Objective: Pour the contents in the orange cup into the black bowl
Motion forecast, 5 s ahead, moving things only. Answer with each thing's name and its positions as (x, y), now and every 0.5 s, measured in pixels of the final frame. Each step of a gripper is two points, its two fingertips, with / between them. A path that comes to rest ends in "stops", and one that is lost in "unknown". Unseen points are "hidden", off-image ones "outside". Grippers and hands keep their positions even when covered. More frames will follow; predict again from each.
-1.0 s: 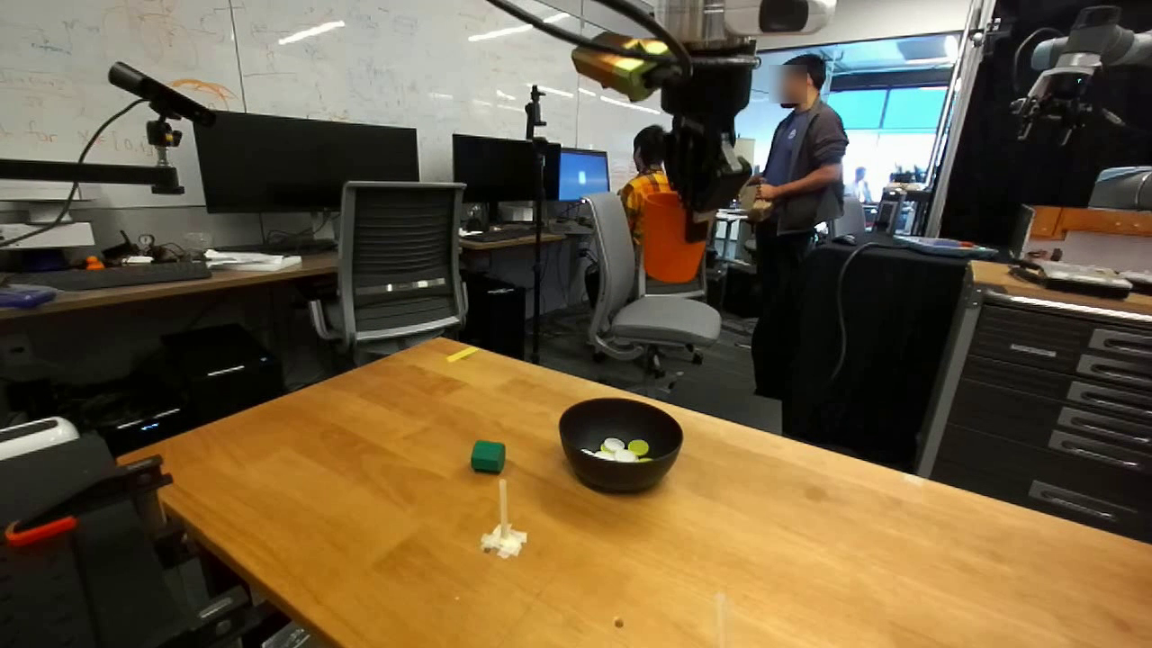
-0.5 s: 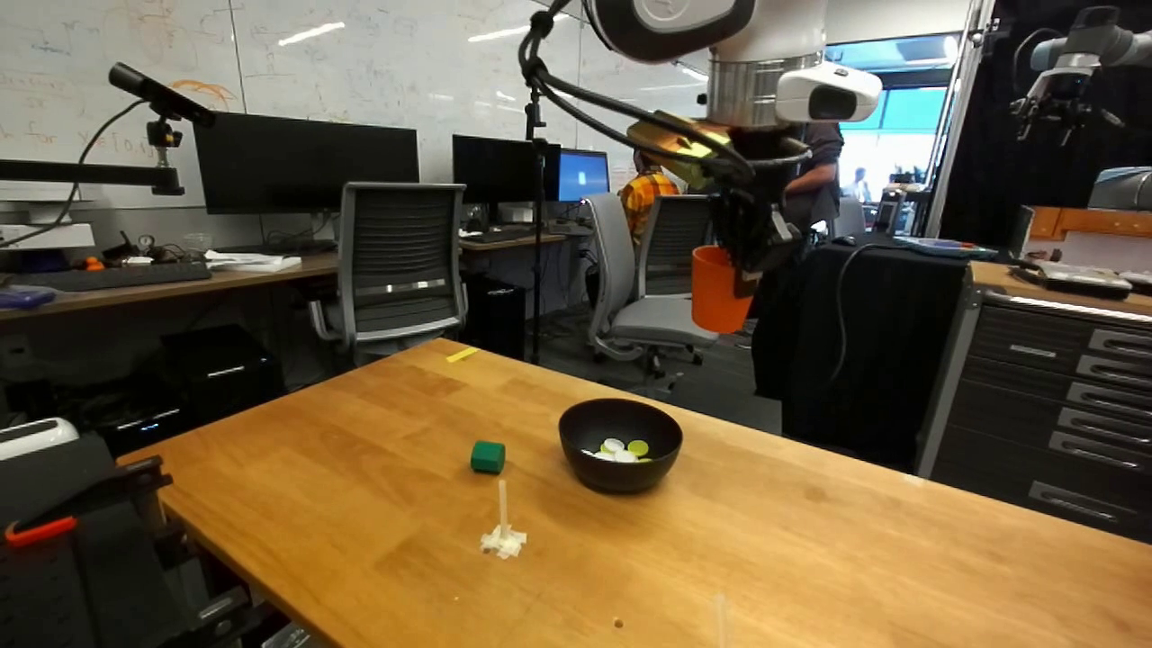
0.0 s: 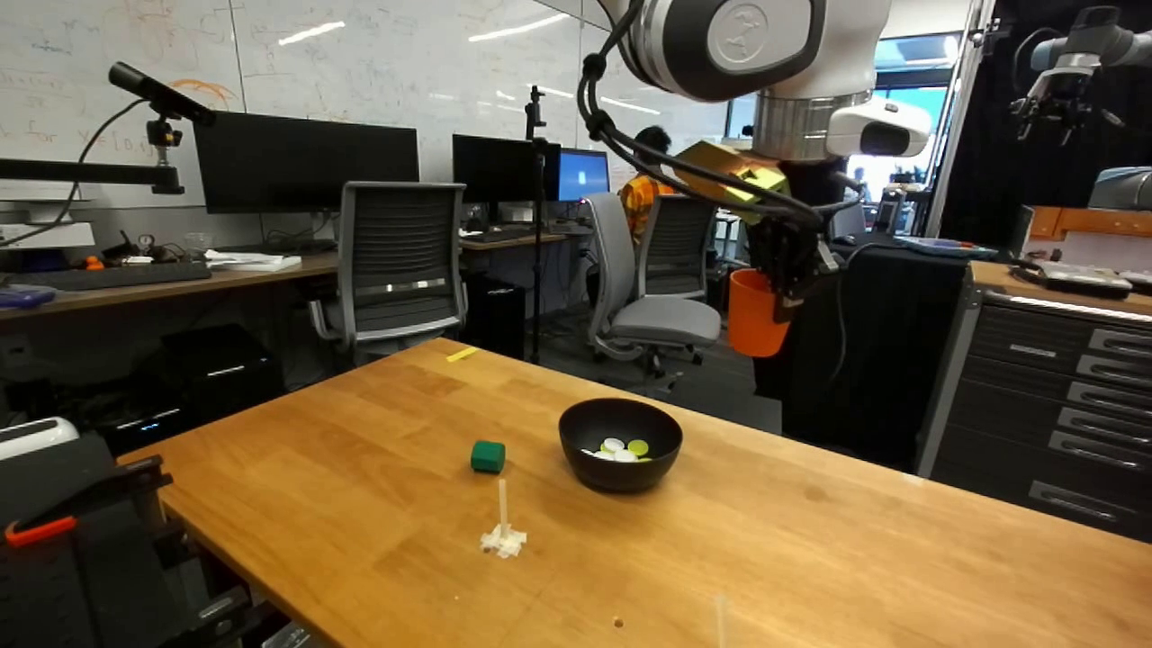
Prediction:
orange cup: (758, 313) (761, 356) (762, 372) (755, 404) (760, 445) (769, 482) (776, 499) stops
gripper: (784, 321)/(781, 319) (788, 365)/(785, 362) (790, 379)/(787, 377) (781, 416)/(778, 414) (787, 458)/(784, 455) (795, 498)/(791, 494) (820, 530)/(796, 508) (828, 468)/(773, 427) (800, 314)/(738, 289) (666, 221)/(606, 207) (552, 153)/(483, 144)

